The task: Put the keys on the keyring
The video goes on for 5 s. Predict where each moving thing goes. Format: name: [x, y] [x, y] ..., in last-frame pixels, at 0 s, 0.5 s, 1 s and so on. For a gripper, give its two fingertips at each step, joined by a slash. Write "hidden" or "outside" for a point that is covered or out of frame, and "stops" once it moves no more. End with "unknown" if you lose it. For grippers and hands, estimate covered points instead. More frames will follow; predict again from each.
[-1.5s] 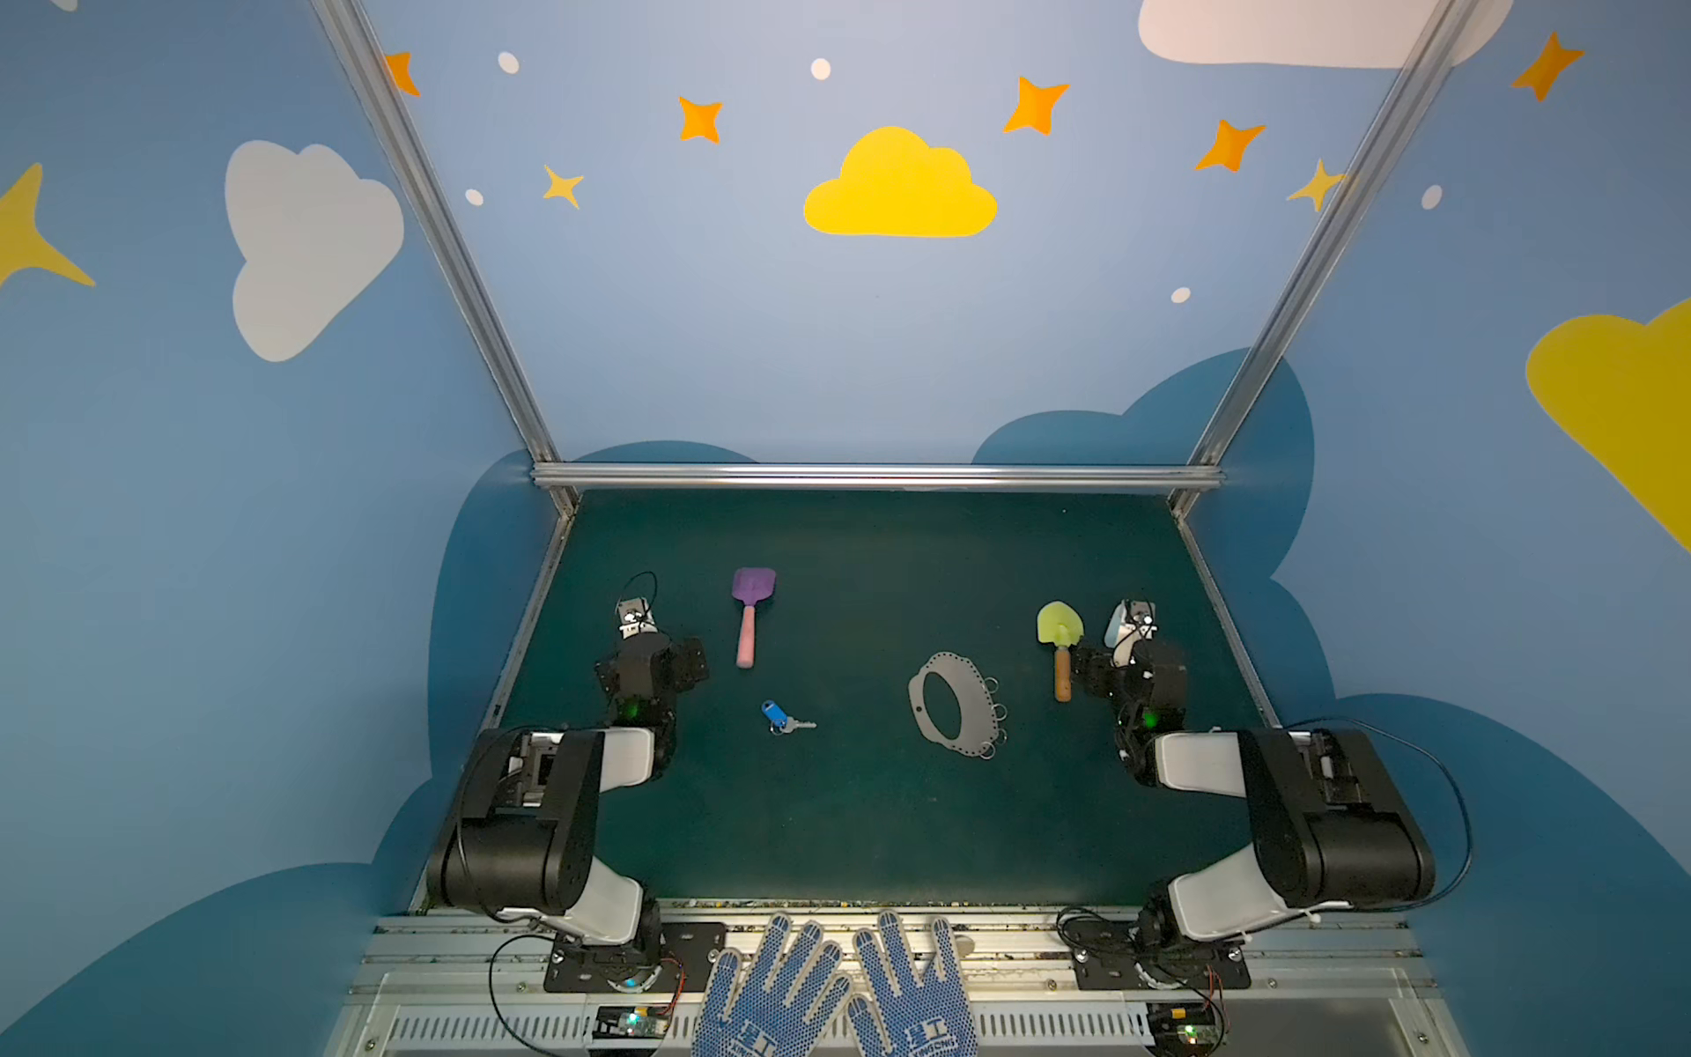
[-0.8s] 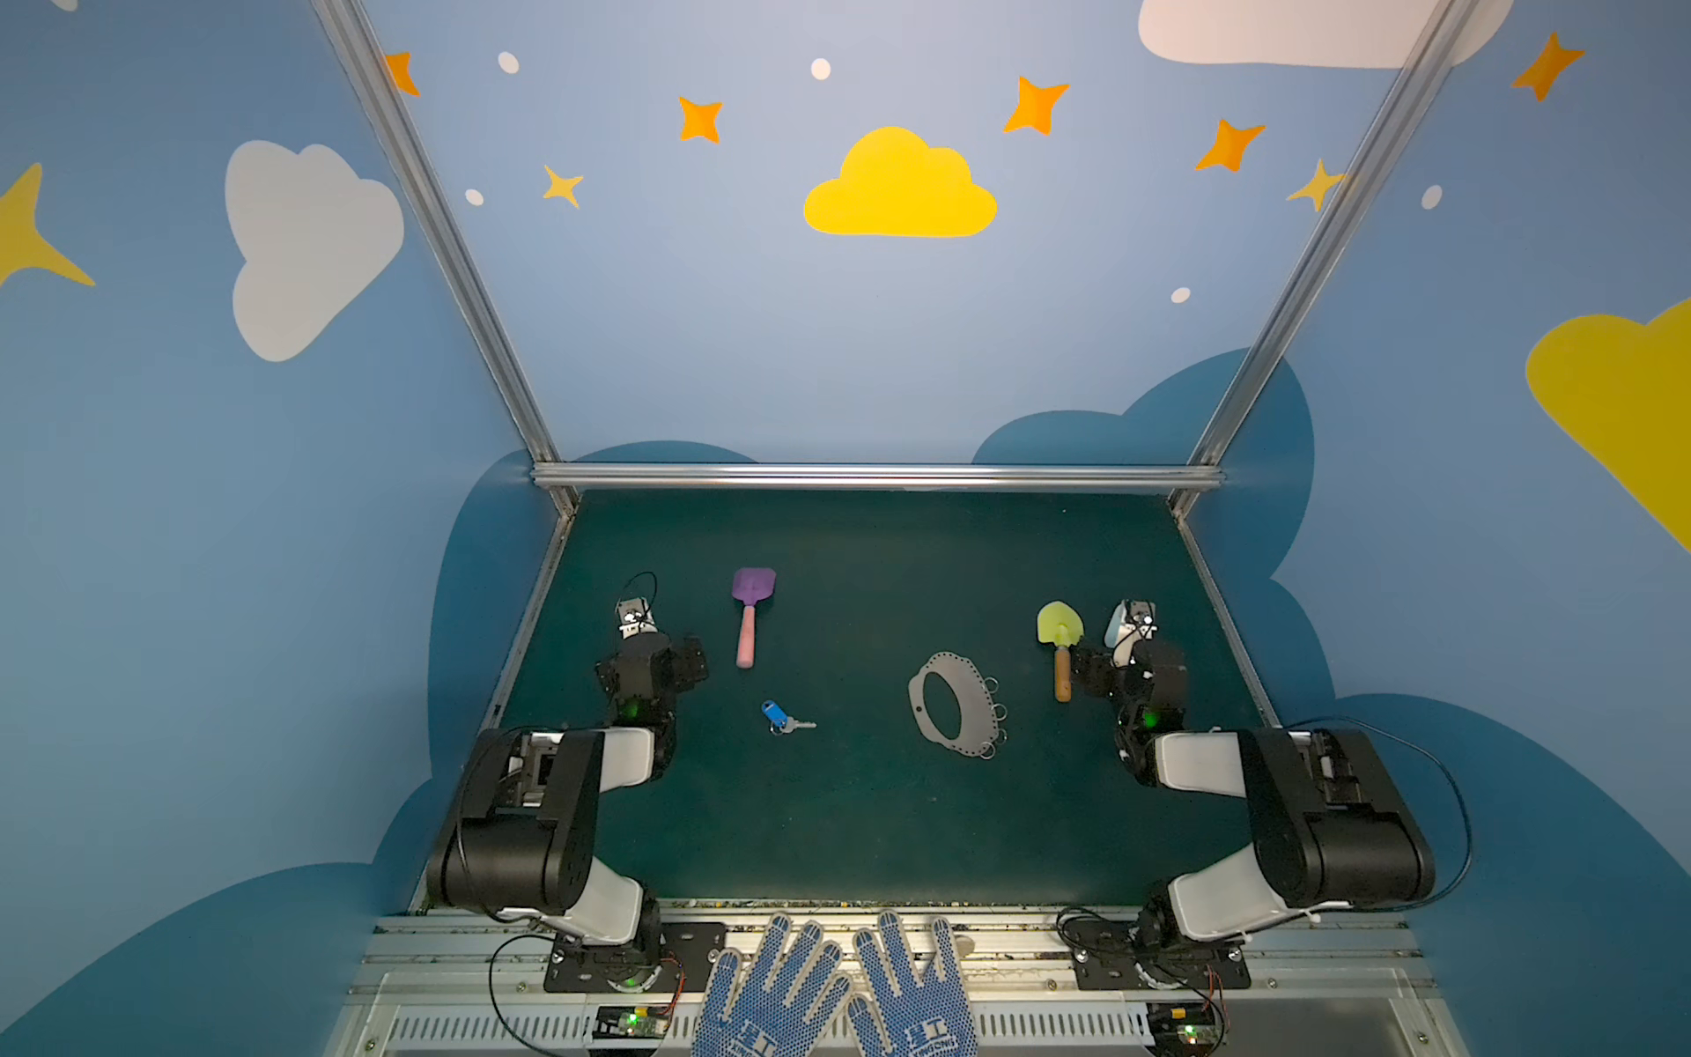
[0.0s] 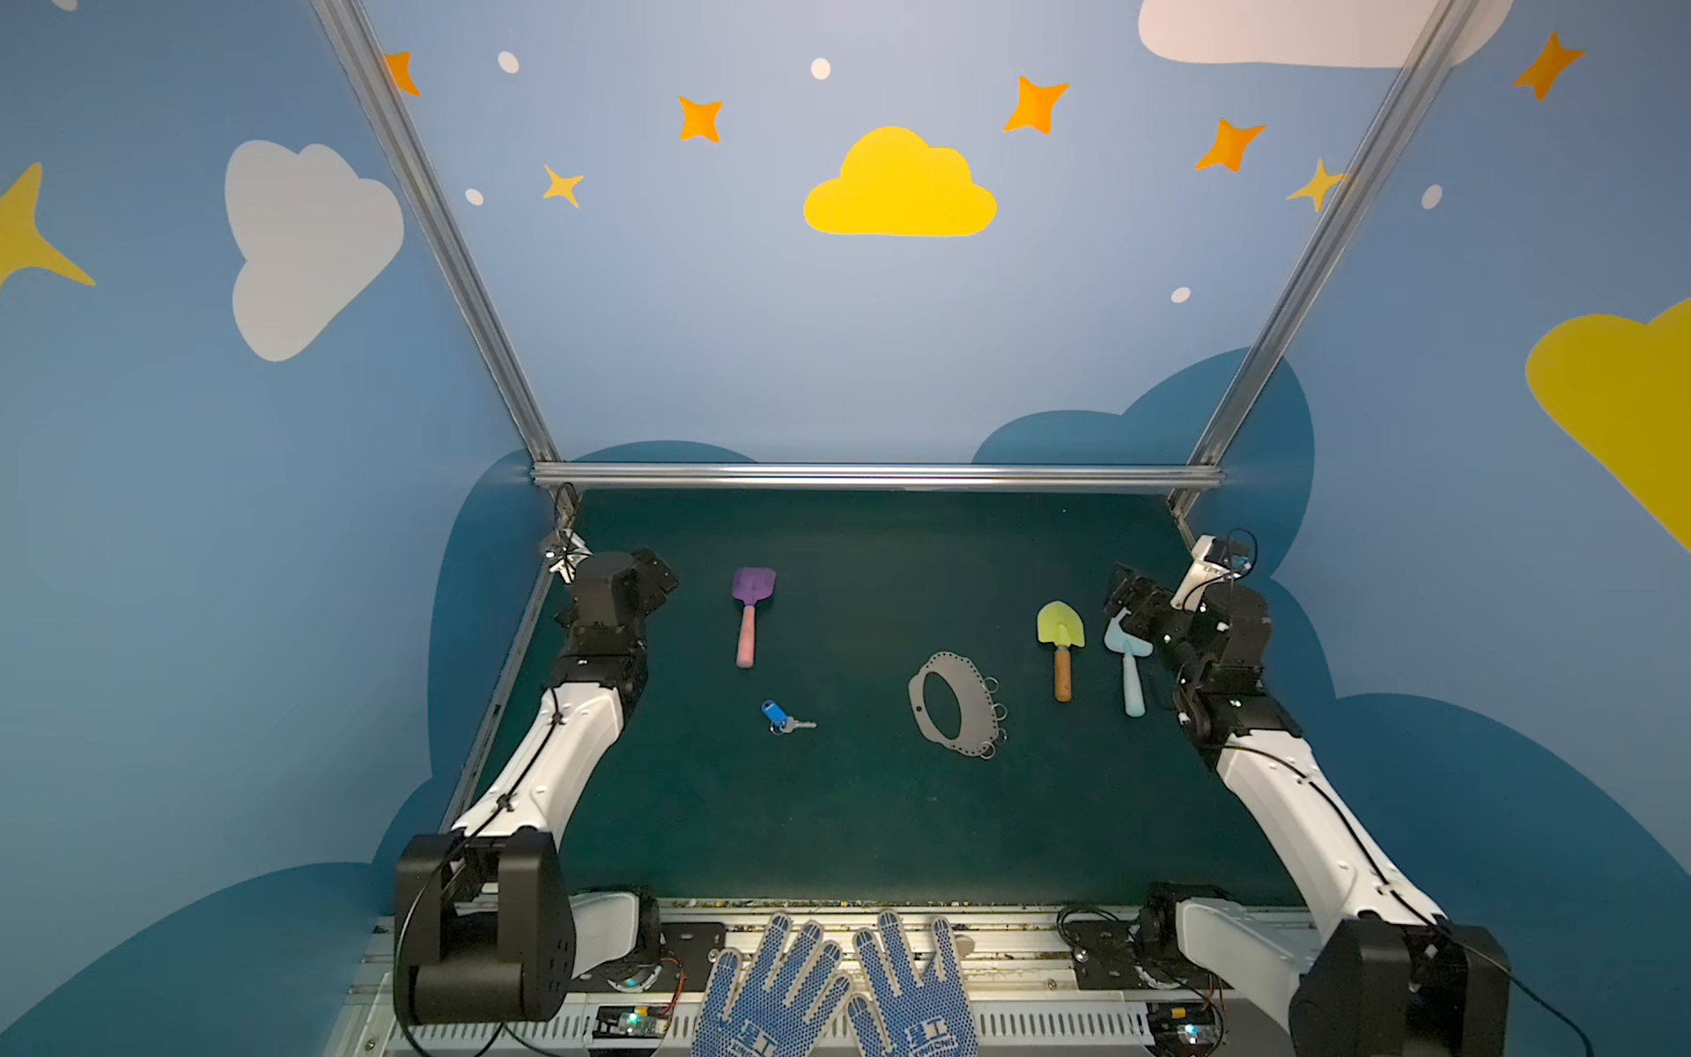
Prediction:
key with blue tag: [785, 719] [785, 719] [785, 719] [785, 719] [793, 713] [793, 703] [806, 658] [875, 634] [880, 626] [889, 622] [893, 623]
left gripper: [674, 584]/[661, 568] [726, 653]/[717, 636] [779, 722]/[773, 704] [785, 727]/[785, 713] [793, 719]/[793, 711] [798, 706]/[798, 698] [811, 650]/[811, 642] [864, 621]/[864, 616] [877, 616]/[877, 610] stops
right gripper: [1107, 597]/[1118, 573] [1047, 650]/[1054, 631] [987, 702]/[990, 689] [970, 708]/[972, 698] [964, 711]/[967, 700] [964, 711]/[967, 700] [951, 687]/[954, 679] [933, 645]/[933, 637] [917, 621]/[917, 613] [902, 617]/[902, 611] [896, 616]/[896, 610]

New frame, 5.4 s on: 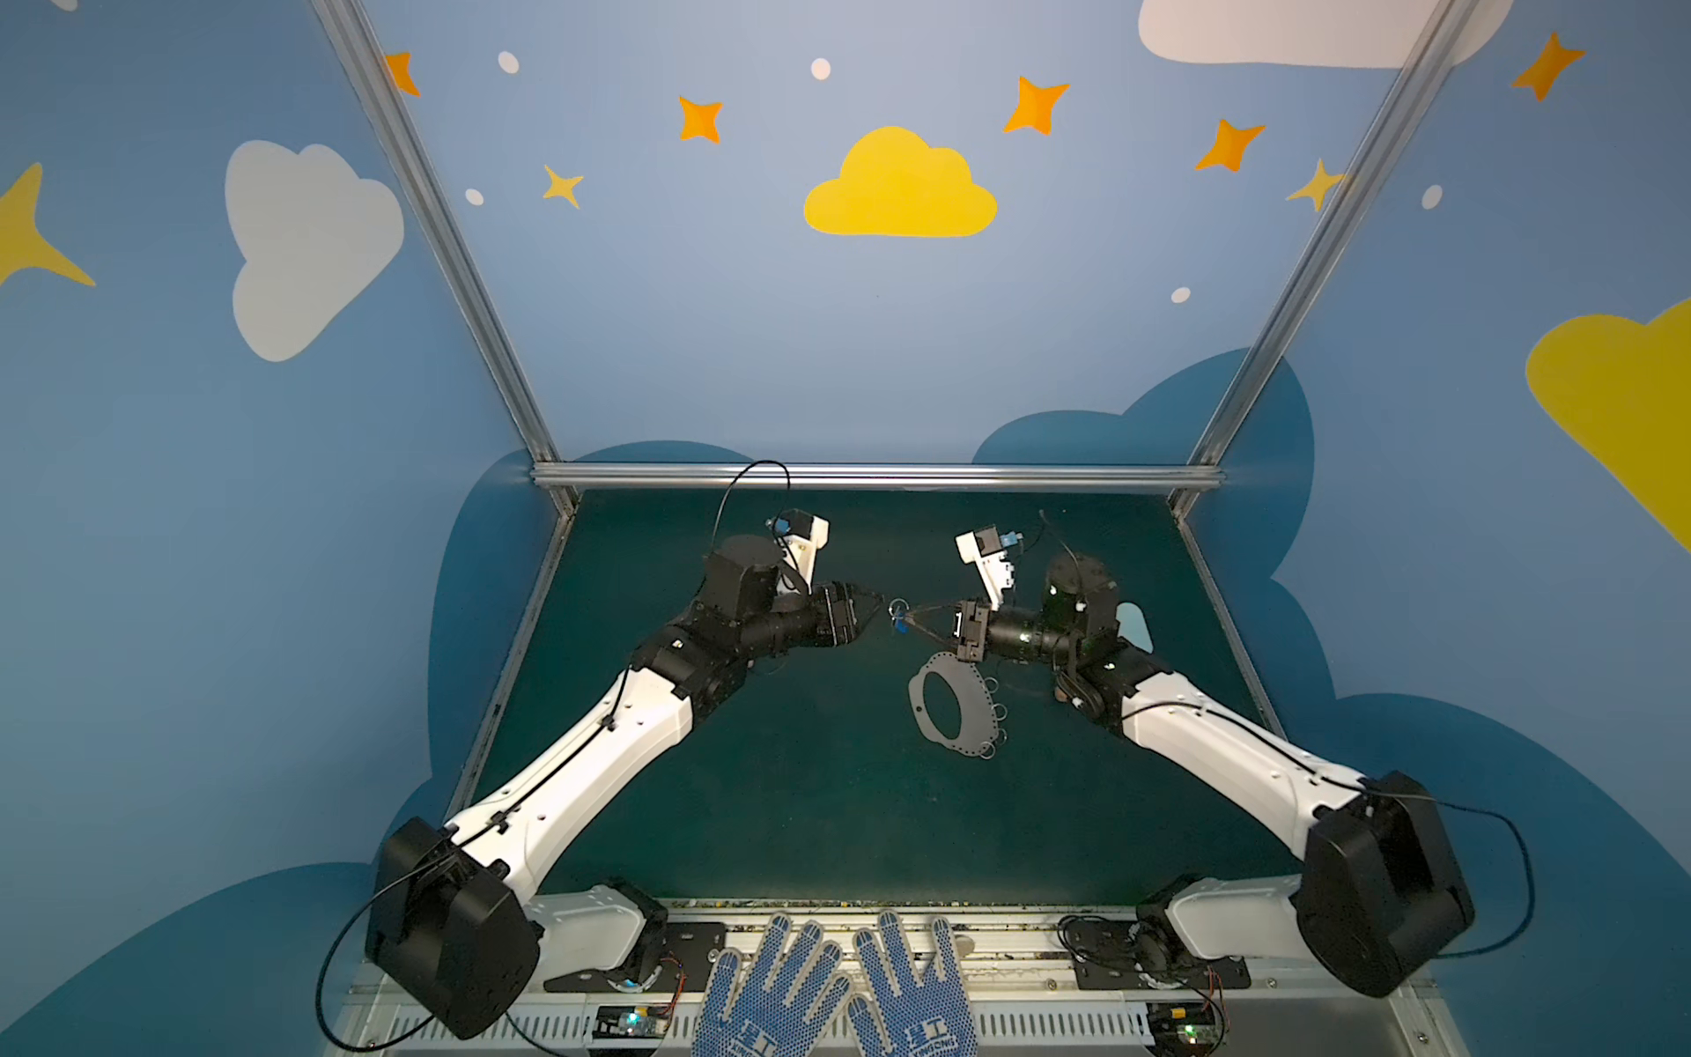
key with blue tag: [901, 616] [922, 645] [925, 651] [927, 648] hidden hidden [914, 637] [919, 649] [922, 657] [910, 691] [911, 737]
left gripper: [883, 613]/[877, 600] [885, 621]/[877, 608] [914, 626]/[908, 610] [927, 630]/[921, 616] [922, 632]/[922, 624] [917, 630]/[917, 624] [913, 629]/[913, 624] [917, 639]/[917, 634] [919, 643]/[919, 638] [917, 638]/[917, 630] [903, 643]/[902, 631]
right gripper: [906, 616]/[906, 610] [927, 641]/[929, 635] [929, 644]/[931, 638] [927, 640]/[930, 635] [922, 645]/[927, 637] [929, 646]/[933, 637] [937, 647]/[939, 637] [927, 635]/[928, 626] stops

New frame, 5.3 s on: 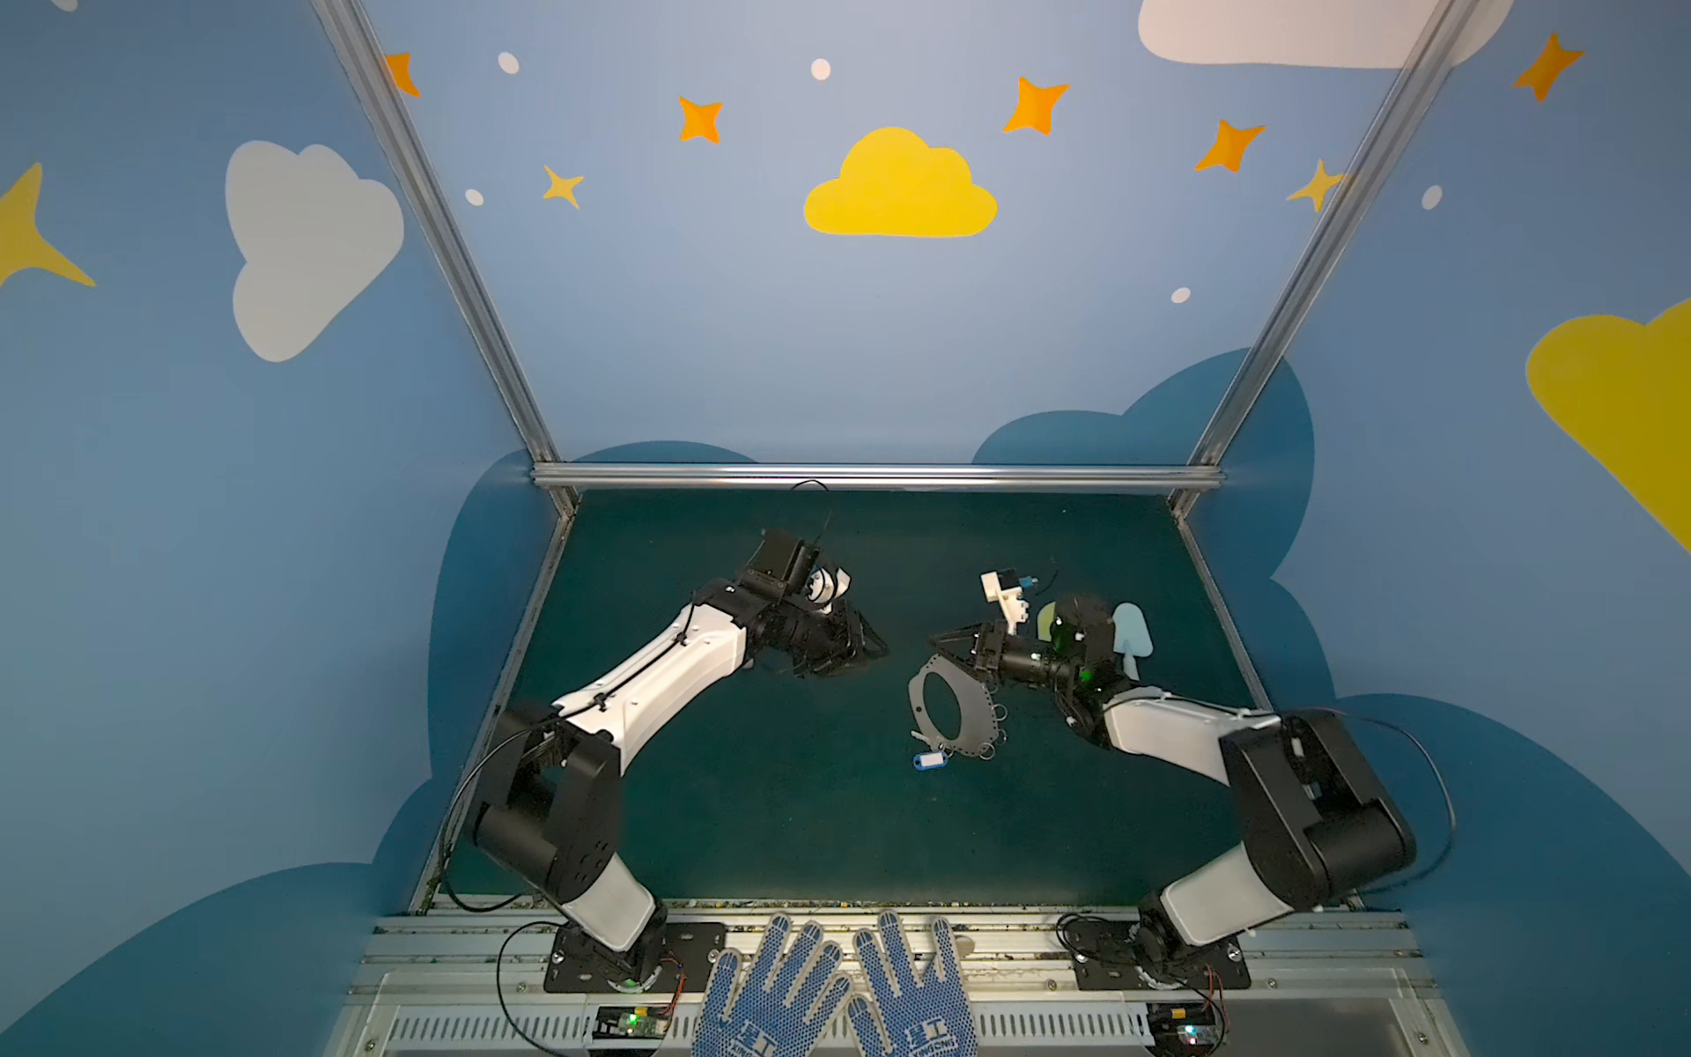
key with blue tag: [930, 756] [930, 756] [930, 756] [924, 757] [920, 696] [922, 679] [938, 682] [936, 679] [932, 678] [933, 679] [939, 667]
left gripper: [885, 655]/[883, 642] [918, 709]/[923, 701] [948, 759]/[961, 756] [944, 756]/[950, 754] [922, 691]/[928, 689] [925, 674]/[930, 671] [935, 671]/[938, 666] [934, 669]/[936, 663] [933, 665]/[935, 660] [938, 665]/[940, 657] [928, 655]/[928, 643]
right gripper: [930, 645]/[930, 637] [994, 680]/[996, 670] [1055, 714]/[1057, 701] [1057, 718]/[1060, 705] [1021, 706]/[1024, 696] [964, 676]/[967, 669] [941, 666]/[941, 658] [936, 662]/[936, 656] [935, 662]/[935, 655] [940, 660]/[940, 653] [947, 651]/[947, 644]

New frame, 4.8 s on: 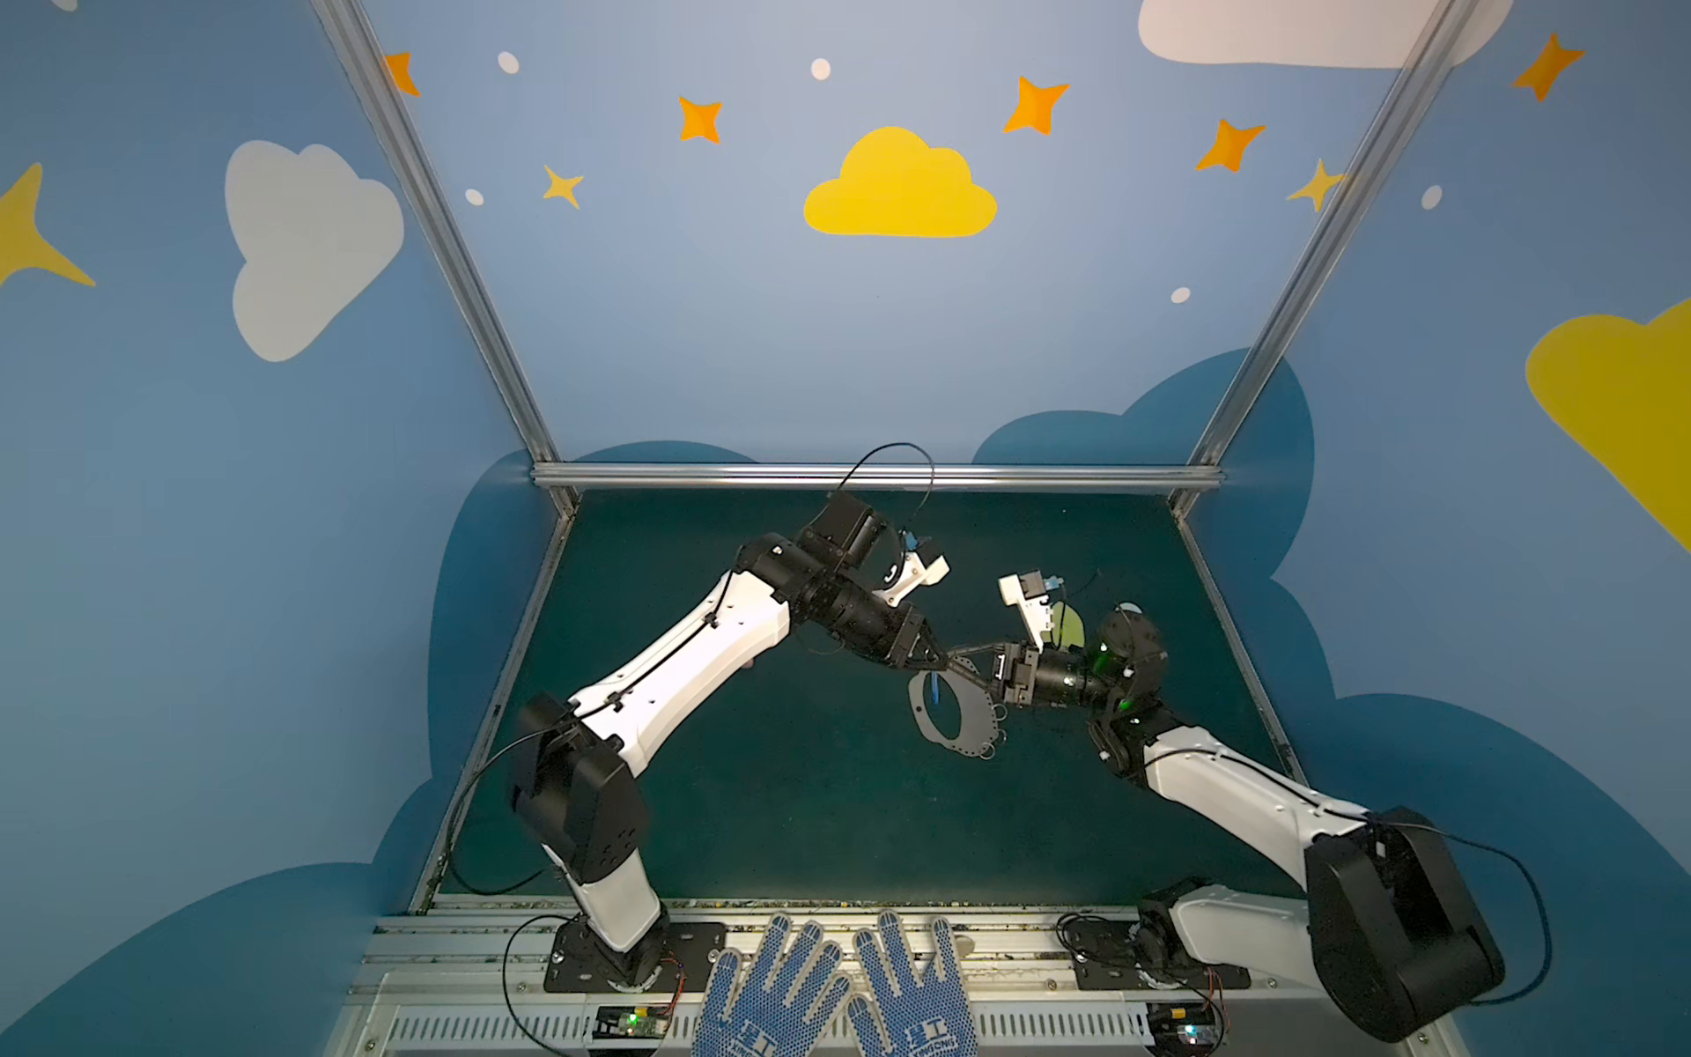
key with blue tag: [935, 682] [943, 650] [938, 645] [942, 638] [943, 635] [943, 627] [934, 643] [927, 665] [927, 678] [929, 679] [934, 664]
left gripper: [943, 666]/[943, 655] [912, 642]/[912, 629] [919, 634]/[919, 621] [939, 630]/[939, 619] [943, 625]/[943, 618] [945, 613]/[945, 608] [935, 629]/[937, 623] [926, 652]/[929, 647] [925, 665]/[927, 660] [923, 666]/[925, 659] [901, 641]/[901, 629]

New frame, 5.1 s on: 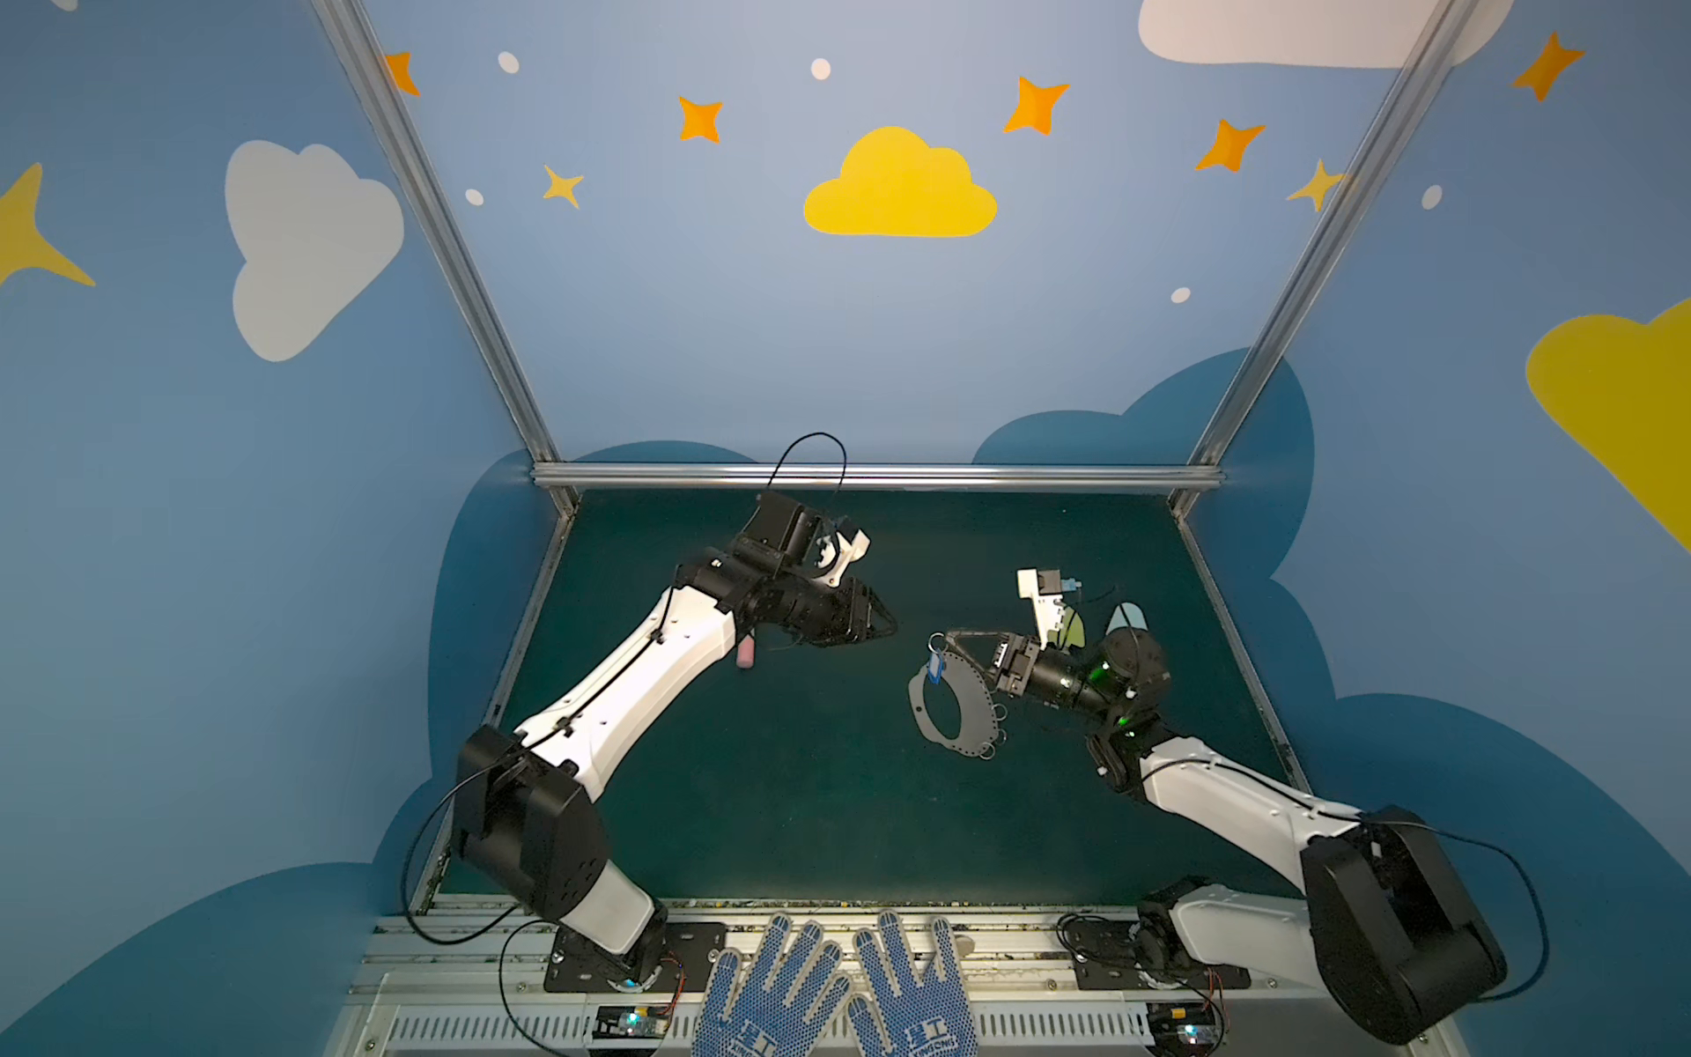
left gripper: [893, 632]/[893, 618] [925, 624]/[925, 613] [938, 626]/[938, 618] [941, 624]/[941, 618] [933, 632]/[933, 626] [938, 647]/[938, 642] stops

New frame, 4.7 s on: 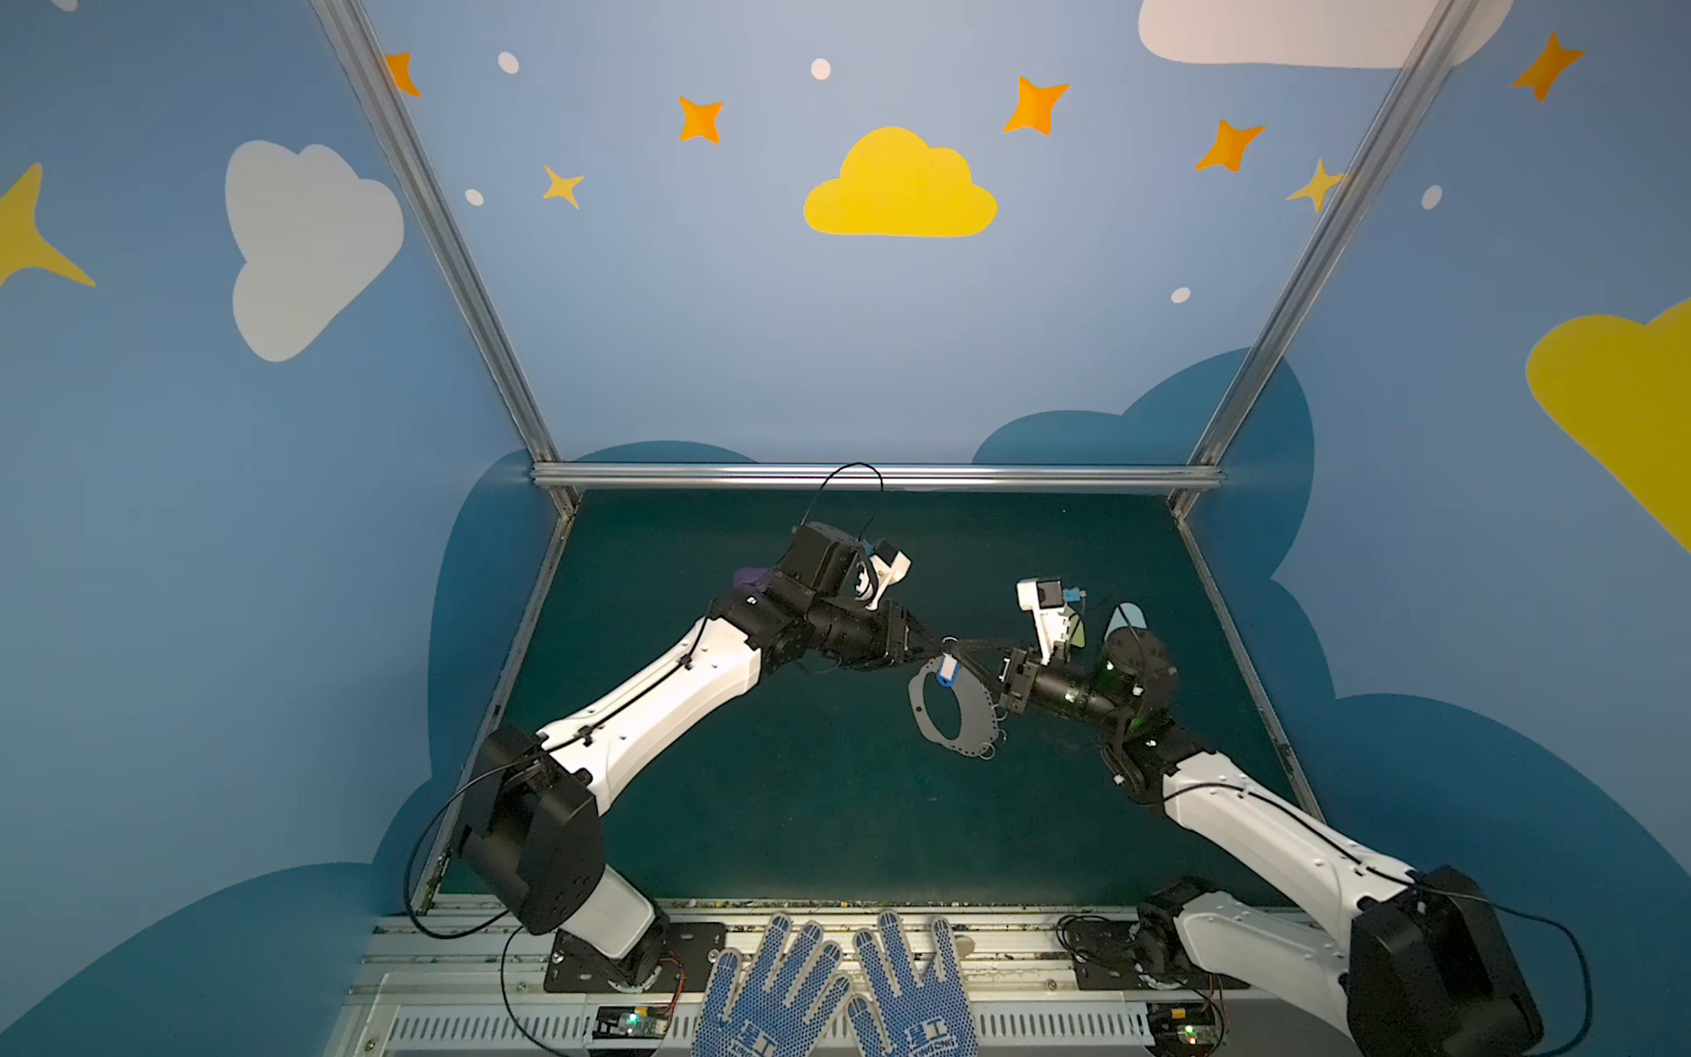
key with blue tag: [946, 666] [946, 664] [954, 666] [996, 677] [1037, 688] [1076, 699] [1107, 708] [1107, 706] [1094, 702] [1046, 703] [1023, 711]
gray metal keyring plate: [956, 706] [956, 706] [956, 706] [956, 706] [956, 706] [956, 706] [956, 706] [956, 707] [931, 682] [885, 642] [877, 663]
left gripper: [941, 650]/[941, 642] [939, 650]/[939, 641] [940, 656]/[941, 645] [949, 685]/[956, 675] [959, 714]/[971, 704] [972, 735]/[987, 726] [988, 743]/[1003, 737] [983, 743]/[994, 739] [945, 713]/[953, 710] [888, 671]/[896, 669] [880, 695]/[888, 692]
right gripper: [946, 645]/[946, 639] [946, 645]/[946, 639] [954, 647]/[955, 642] [997, 659]/[998, 654] [1039, 672]/[1041, 666] [1078, 682]/[1081, 677] [1110, 690]/[1112, 685] [1111, 691]/[1114, 686] [1099, 688]/[1101, 683] [1046, 687]/[1049, 682] [1020, 692]/[1023, 687]

